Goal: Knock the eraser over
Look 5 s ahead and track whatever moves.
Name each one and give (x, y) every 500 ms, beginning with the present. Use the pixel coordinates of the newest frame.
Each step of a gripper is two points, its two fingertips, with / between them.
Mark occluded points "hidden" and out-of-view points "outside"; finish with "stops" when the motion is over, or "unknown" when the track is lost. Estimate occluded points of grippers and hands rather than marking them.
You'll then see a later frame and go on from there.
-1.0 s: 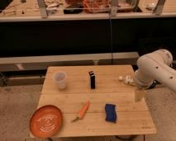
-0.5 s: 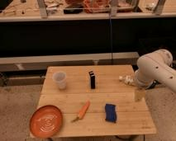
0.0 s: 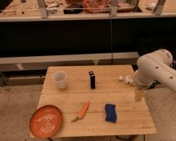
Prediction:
robot's right gripper: (136, 101)/(130, 81) (136, 101)/(130, 81) (130, 94)/(125, 75) (123, 90)/(118, 72) (118, 88)/(112, 72) (115, 88)/(108, 72) (112, 88)/(106, 72) (110, 87)/(104, 72) (109, 87)/(102, 72) (107, 86)/(100, 71) (107, 85)/(99, 71)

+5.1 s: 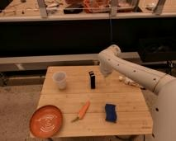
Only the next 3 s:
black eraser: (92, 80) (92, 80) (92, 80) (92, 80) (92, 80) (90, 81) (82, 86)
robot's right gripper: (106, 85)/(99, 71) (106, 85)/(98, 71) (105, 84)/(97, 71) (105, 84)/(97, 71) (103, 82)/(98, 74) (98, 81)/(96, 78) (93, 82)/(92, 81)

